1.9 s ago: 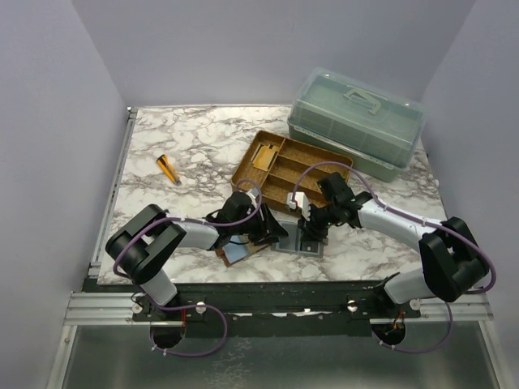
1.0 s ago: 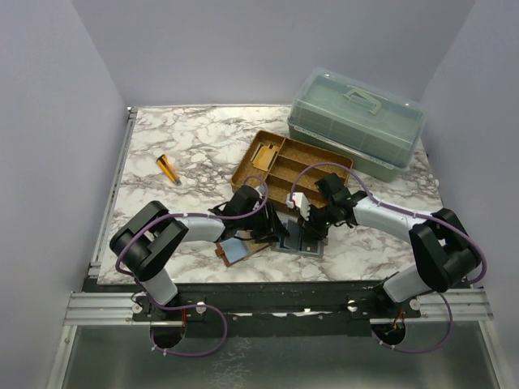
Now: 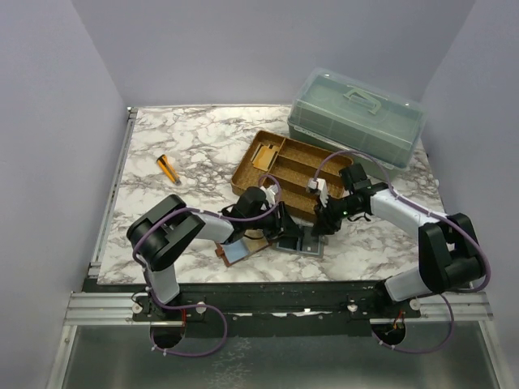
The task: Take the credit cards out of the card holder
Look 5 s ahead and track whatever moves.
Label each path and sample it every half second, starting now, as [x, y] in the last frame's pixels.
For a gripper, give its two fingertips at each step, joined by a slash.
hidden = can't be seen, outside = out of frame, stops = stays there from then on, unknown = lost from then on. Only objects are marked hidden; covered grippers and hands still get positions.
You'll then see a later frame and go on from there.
robot's left gripper: [298, 237]/[303, 234] [305, 244]/[311, 240] [301, 243]/[308, 239] [282, 244]/[291, 240] [282, 243]/[292, 240] [288, 244]/[292, 242] stops
robot's right gripper: [311, 234]/[313, 230] [311, 229]/[312, 226] [310, 230]/[310, 229] [307, 238]/[308, 237] [306, 238]/[307, 237] [305, 239]/[307, 236] [307, 239]/[311, 234] [306, 239]/[311, 235] [303, 236]/[310, 233] [300, 233]/[312, 230] [298, 234]/[311, 231]

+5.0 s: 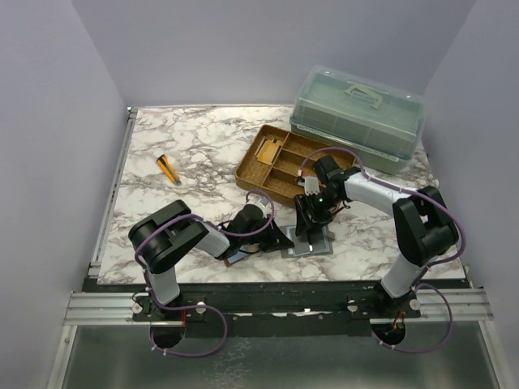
grey card holder: [307, 241] [307, 241] [307, 240] [305, 233] stops
black credit card: [302, 241] [302, 241] [300, 240] [298, 233] [297, 233] [296, 231] [297, 230] [297, 230] [299, 230] [302, 230] [306, 230]
dark grey credit card: [318, 239] [318, 239] [317, 238] [315, 233] stops
robot's left gripper: [292, 244]/[292, 244] [293, 244]/[293, 244] [290, 245]/[291, 245] [281, 236]/[287, 233] [283, 237]/[289, 234] [282, 237]/[288, 234] [284, 230]/[288, 228] stops
robot's right gripper: [298, 234]/[311, 231] [298, 234]/[309, 232] [306, 232]/[307, 232] [306, 225]/[306, 225] [305, 225]/[305, 225] [304, 224]/[305, 224] [305, 223]/[305, 223] [305, 223]/[305, 223] [305, 223]/[305, 223] [310, 224]/[310, 224] [315, 223]/[315, 223]

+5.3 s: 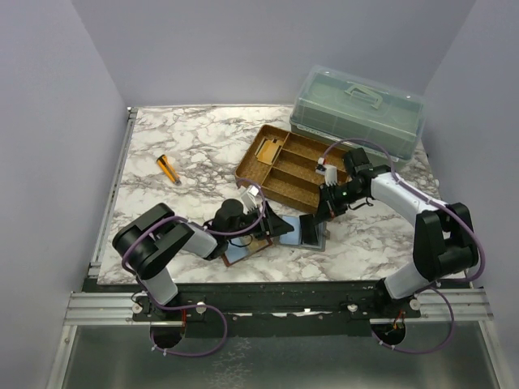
black credit card: [308, 229] [305, 218] [302, 203] [304, 191] [306, 179] [291, 188] stops
robot's left gripper: [287, 230]/[293, 227] [286, 226]/[294, 226] [283, 219]/[290, 220] [268, 211]/[275, 214] [252, 212]/[263, 216] [243, 212]/[257, 215] [243, 213]/[258, 215] [260, 222]/[275, 221] [282, 235]/[297, 238] [263, 214]/[281, 215] [271, 222]/[286, 221]
robot's right gripper: [315, 221]/[315, 221] [311, 218]/[311, 218] [310, 197]/[310, 197] [314, 175]/[314, 175] [309, 175]/[309, 175] [292, 181]/[292, 181] [290, 174]/[292, 169] [296, 210]/[296, 200] [309, 216]/[311, 206] [310, 231]/[313, 223] [309, 232]/[312, 224]

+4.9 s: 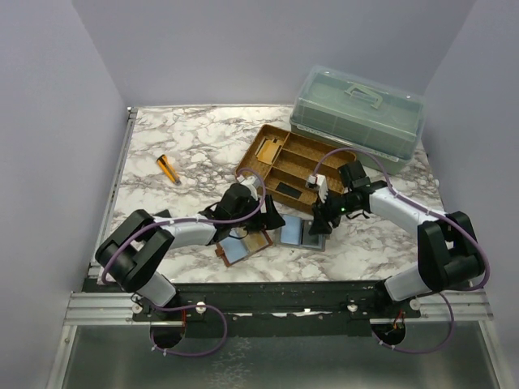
grey card holder: [302, 233] [302, 233] [302, 233] [298, 236] [286, 237] [273, 234] [276, 230] [277, 230] stops
dark grey credit card: [311, 233] [311, 233] [311, 233] [307, 237] [295, 238] [282, 233] [286, 229] [288, 229] stops
robot's left gripper: [268, 223]/[284, 222] [277, 227]/[288, 224] [281, 227]/[289, 224] [291, 232]/[291, 232] [278, 242]/[278, 242] [269, 235]/[269, 235] [272, 233]/[272, 233] [274, 234]/[274, 234] [276, 232]/[276, 232] stops
robot's right gripper: [309, 233]/[313, 224] [308, 234]/[312, 226] [308, 235]/[311, 227] [307, 236]/[310, 228] [303, 232]/[304, 221] [298, 226]/[299, 220] [293, 223]/[294, 219] stops

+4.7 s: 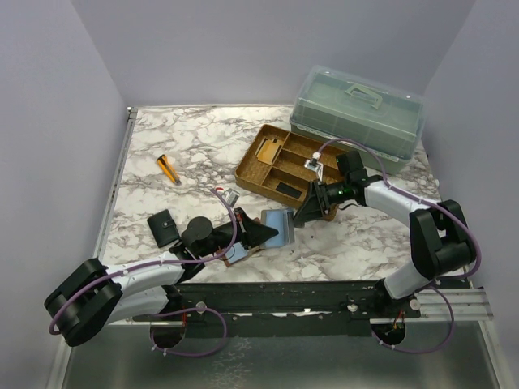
grey card holder: [277, 228] [278, 225] [281, 224] [281, 224] [284, 224] [285, 224] [287, 223] [288, 223] [285, 222] [285, 223] [290, 228]
robot's left gripper: [278, 230]/[278, 230] [278, 226]/[278, 226] [276, 226]/[276, 226] [276, 226]/[276, 226] [259, 222]/[266, 222] [264, 201]/[273, 200] [285, 222]/[299, 219] [270, 225]/[282, 221] [276, 220]/[283, 219] [265, 209]/[273, 206] [290, 211]/[297, 208]

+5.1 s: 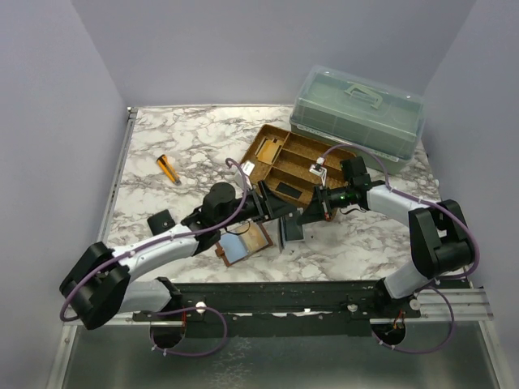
grey card holder: [290, 229] [289, 228] [287, 227] [286, 227] [287, 226] [287, 226] [289, 228] [292, 229] [295, 233] [297, 237] [298, 237]
dark grey credit card: [294, 226] [294, 226] [294, 225] [294, 225] [294, 224] [294, 223] [283, 212] [270, 198] [269, 187] [283, 181] [288, 179]
robot's left gripper: [287, 210]/[295, 207] [292, 209]/[302, 206] [289, 223]/[302, 218] [276, 227]/[287, 222] [287, 222]/[292, 220] [290, 223]/[292, 222] [283, 223]/[283, 223] [268, 209]/[268, 209] [262, 176]/[262, 176] [280, 181]/[280, 181] [283, 174]/[283, 174]
robot's right gripper: [298, 221]/[298, 221] [298, 221]/[298, 221] [298, 221]/[298, 221] [297, 221]/[297, 221] [298, 221]/[298, 221] [298, 221]/[298, 220] [299, 220]/[299, 220] [300, 220]/[300, 220] [298, 230]/[298, 230] stops

